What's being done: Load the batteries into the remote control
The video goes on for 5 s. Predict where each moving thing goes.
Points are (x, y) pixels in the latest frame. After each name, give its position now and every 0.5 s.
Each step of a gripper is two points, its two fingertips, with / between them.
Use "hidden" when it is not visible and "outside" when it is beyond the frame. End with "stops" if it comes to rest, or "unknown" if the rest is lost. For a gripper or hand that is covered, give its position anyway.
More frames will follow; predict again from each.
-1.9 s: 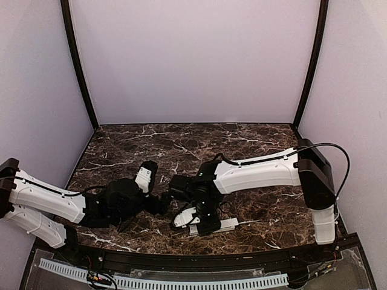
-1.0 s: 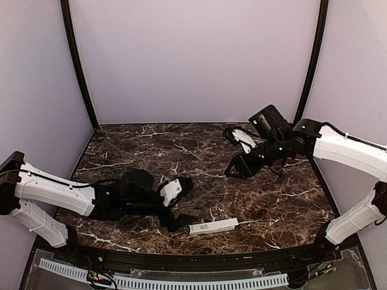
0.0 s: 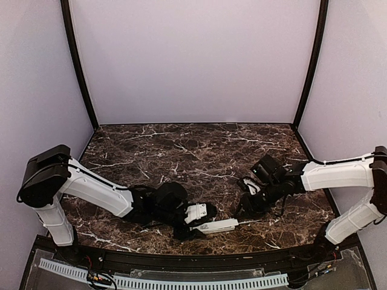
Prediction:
robot's left gripper: (203, 222)/(205, 237) (203, 225)/(204, 236) (203, 226)/(204, 234) (203, 225)/(204, 233) (203, 225)/(204, 232) (202, 225)/(204, 235) (202, 223)/(204, 237) (199, 222)/(202, 240) (192, 219)/(194, 241) (179, 218)/(184, 232) (177, 220)/(183, 234)
robot's right gripper: (235, 216)/(241, 216) (234, 218)/(240, 219) (233, 218)/(238, 219) (234, 219)/(240, 219) (233, 223)/(237, 224) (230, 223)/(234, 224) (228, 225)/(233, 225) (227, 223)/(235, 224) (232, 216)/(240, 216) (218, 214)/(218, 214) (208, 223)/(208, 223)

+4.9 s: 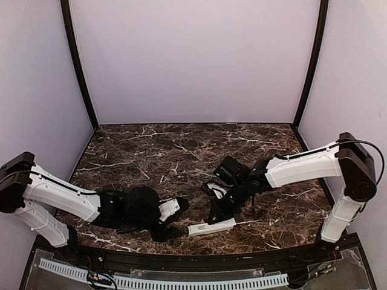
robot's left gripper: (177, 220)/(183, 234) (181, 220)/(187, 237) (190, 222)/(193, 240) (190, 225)/(192, 241) (189, 227)/(191, 240) (190, 228)/(191, 239) (190, 229)/(191, 238) (191, 229)/(192, 238) (185, 229)/(187, 241) stops
robot's right gripper: (209, 223)/(209, 223) (208, 225)/(208, 225) (207, 221)/(207, 221) (234, 210)/(241, 210) (233, 220)/(238, 220) (231, 221)/(236, 221) (228, 223)/(232, 222) (224, 224)/(230, 223) (231, 220)/(237, 219) (236, 218)/(236, 218) (231, 222)/(231, 222)

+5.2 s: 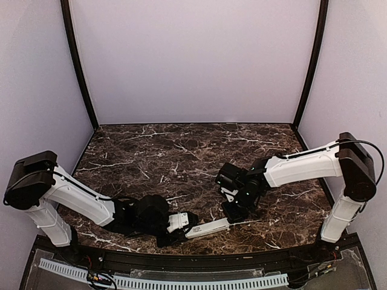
robot's left gripper: (185, 230)/(187, 239) (185, 229)/(187, 240) (190, 226)/(192, 244) (208, 221)/(210, 239) (211, 225)/(212, 235) (210, 224)/(212, 236) (201, 219)/(203, 237) (174, 216)/(178, 230) (170, 221)/(174, 233) (172, 221)/(176, 233) (176, 217)/(181, 239)
robot's right gripper: (230, 222)/(230, 222) (230, 223)/(230, 223) (235, 221)/(235, 221) (241, 210)/(244, 209) (238, 211)/(241, 210) (235, 214)/(239, 212) (241, 222)/(241, 222) (226, 220)/(226, 220) (214, 222)/(214, 222) (213, 226)/(213, 226) (230, 218)/(230, 218)

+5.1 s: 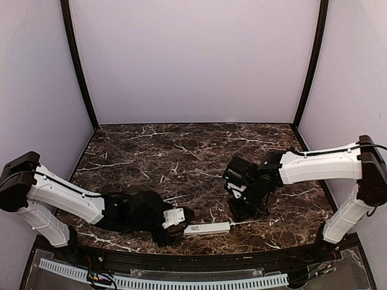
white remote control: (207, 229) (207, 229) (205, 229) (201, 230) (201, 230) (196, 231) (189, 232) stops
white battery cover: (207, 228) (207, 228) (205, 228) (201, 229) (201, 229) (196, 230) (189, 231) stops
robot's left gripper: (180, 216)/(184, 239) (192, 223)/(193, 238) (193, 227)/(193, 238) (193, 228)/(194, 237) (193, 227)/(194, 238) (193, 228)/(194, 238) (188, 217)/(190, 237) (148, 181)/(162, 196) (144, 189)/(160, 202) stops
robot's right gripper: (235, 220)/(235, 220) (236, 224)/(236, 224) (235, 228)/(235, 228) (228, 230)/(228, 230) (241, 227)/(241, 227) (217, 229)/(217, 229) (218, 215)/(224, 210) (199, 224)/(199, 220) (196, 225)/(196, 225) stops

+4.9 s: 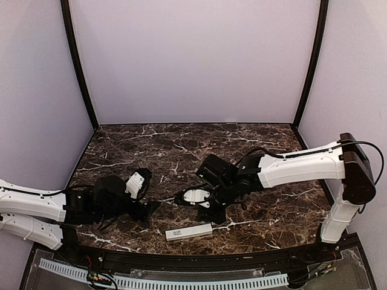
white remote control: (189, 232) (189, 232) (189, 232) (189, 232) (189, 232) (189, 217) (194, 165) (195, 141) (195, 142) (195, 143) (193, 156)
white battery cover: (189, 231) (189, 231) (189, 231) (189, 231) (189, 230) (189, 215) (195, 163) (198, 140) (197, 141) (197, 142) (198, 147)
robot's left gripper: (144, 189)/(160, 203) (143, 188)/(159, 201) (136, 180)/(156, 194) (131, 178)/(152, 191) (131, 179)/(153, 192) (133, 177)/(154, 191) (154, 168)/(169, 189) (184, 141)/(193, 164) (196, 147)/(200, 160) (199, 150)/(201, 157) (191, 156)/(197, 160)
robot's right gripper: (198, 221)/(198, 221) (198, 228)/(198, 227) (175, 233)/(172, 219) (175, 244)/(171, 232) (176, 240)/(175, 233) (172, 225)/(172, 218) (180, 152)/(181, 146) (181, 128)/(182, 122) (181, 131)/(181, 125) (182, 131)/(183, 125) (206, 121)/(220, 110)

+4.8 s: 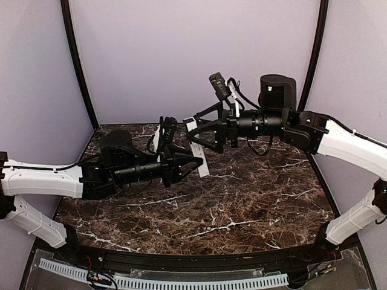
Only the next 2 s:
white remote control: (197, 147) (184, 176) (178, 192) (177, 195) (177, 195)
robot's left gripper: (197, 154)/(201, 160) (178, 179)/(185, 182) (170, 197)/(176, 201) (166, 192)/(185, 204) (108, 150)/(130, 144)
robot's right gripper: (188, 135)/(195, 118) (224, 133)/(245, 126) (228, 151)/(249, 143) (230, 152)/(251, 144) (281, 143)/(298, 149)

